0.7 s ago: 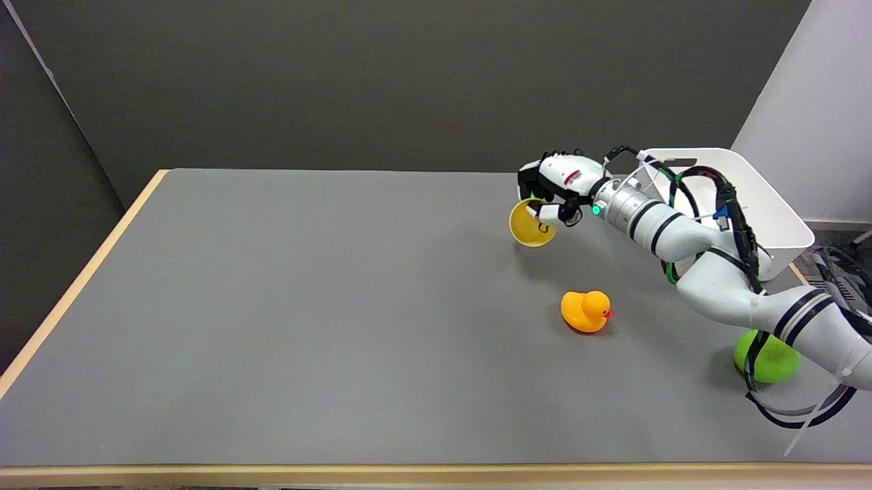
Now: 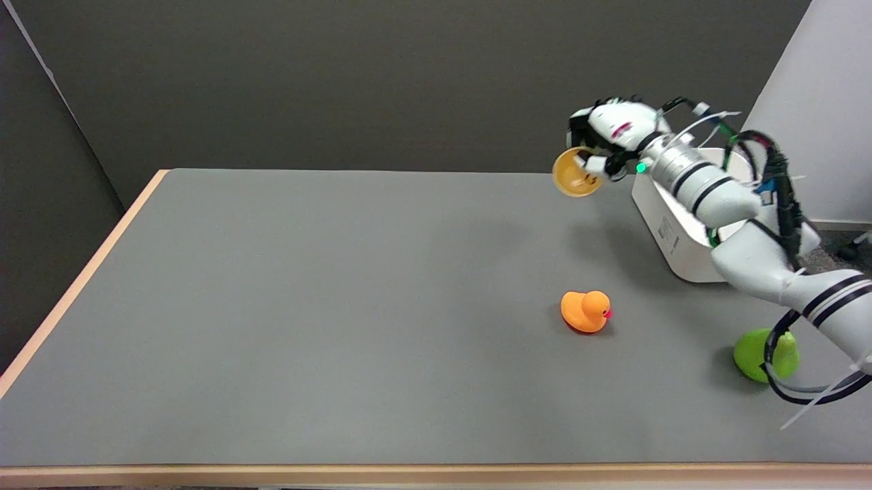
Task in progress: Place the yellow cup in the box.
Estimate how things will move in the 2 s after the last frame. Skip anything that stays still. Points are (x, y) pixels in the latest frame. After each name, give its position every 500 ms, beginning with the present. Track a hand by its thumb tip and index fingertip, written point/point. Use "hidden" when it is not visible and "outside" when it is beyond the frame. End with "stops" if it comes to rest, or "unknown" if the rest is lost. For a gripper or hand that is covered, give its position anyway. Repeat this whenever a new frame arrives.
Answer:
yellow cup: (578, 171) (636, 176) (695, 180) (725, 196) (711, 229)
white five-fingered robot hand: (578, 161)/(572, 150) (638, 165)/(635, 153) (698, 170)/(697, 157) (722, 185)/(727, 164) (691, 214)/(710, 174)

